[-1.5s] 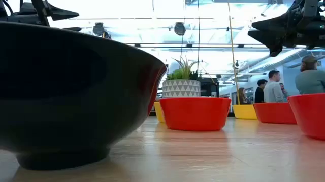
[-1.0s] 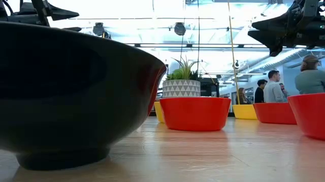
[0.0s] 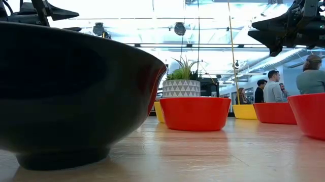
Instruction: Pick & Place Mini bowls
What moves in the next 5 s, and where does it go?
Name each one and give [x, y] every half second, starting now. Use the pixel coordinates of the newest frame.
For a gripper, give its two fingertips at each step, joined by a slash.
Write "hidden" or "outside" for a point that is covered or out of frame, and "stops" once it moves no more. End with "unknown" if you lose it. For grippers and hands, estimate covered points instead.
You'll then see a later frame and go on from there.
robot's left gripper: [84, 22]/[81, 9] [84, 22]/[81, 9] [84, 22]/[81, 9] [84, 22]/[81, 9] [84, 23]/[82, 10] [83, 24]/[82, 12] [85, 26]/[84, 15] [84, 25]/[85, 16] [105, 40]/[106, 33] [124, 56]/[125, 51] [125, 65]/[122, 62]

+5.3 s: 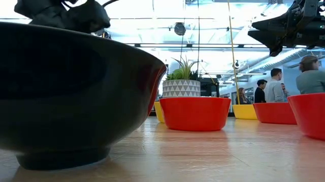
robot's left gripper: [118, 80]/[109, 80] [114, 105]/[106, 110] [124, 91]/[124, 91] [149, 30]/[149, 31] [137, 40]/[137, 40] [107, 61]/[107, 62] [89, 68]/[89, 68] [87, 71]/[88, 72] [86, 74]/[86, 74] [81, 73]/[82, 74] [78, 72]/[79, 73]

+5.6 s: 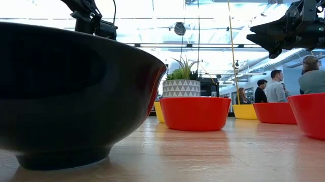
robot's left gripper: [78, 71]/[78, 72] [77, 69]/[77, 70] [77, 67]/[78, 71] [84, 53]/[85, 56] [99, 43]/[104, 39] [67, 59]/[73, 56] [44, 79]/[56, 76] [33, 94]/[45, 93] [39, 106]/[47, 106] [67, 92]/[67, 92] [116, 53]/[116, 52]

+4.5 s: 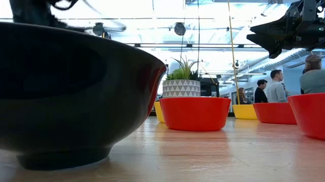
robot's left gripper: [67, 92]/[67, 92] [116, 53]/[116, 52] [110, 38]/[110, 38] [83, 38]/[84, 38] [87, 46]/[87, 46] [89, 57]/[89, 57] [88, 59]/[89, 60] [87, 60]/[87, 61] [87, 62]/[89, 63] [85, 55]/[91, 58] [96, 41]/[103, 42]

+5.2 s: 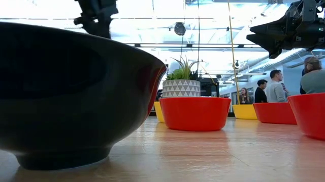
black bowl: [66, 92] [66, 92] [66, 92] [76, 88] [120, 62] [159, 31] [144, 31] [121, 39] [100, 47] [88, 52] [79, 57]
robot's left gripper: [108, 40]/[115, 39] [119, 51]/[126, 45] [95, 74]/[104, 58] [110, 111]/[121, 101] [141, 78]/[142, 76] [163, 26]/[163, 25] [135, 30]/[136, 29] [112, 38]/[112, 38] [88, 39]/[89, 39] [72, 39]/[73, 39] [71, 50]/[72, 50]

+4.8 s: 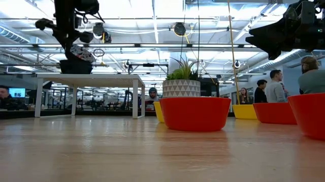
black bowl: [80, 56] [77, 60] [76, 62] stops
robot's left gripper: [70, 48]/[71, 48] [70, 49]/[72, 50] [72, 47]/[75, 47] [106, 50]/[109, 49] [115, 70]/[118, 68] [58, 82]/[62, 69] outside outside outside outside outside

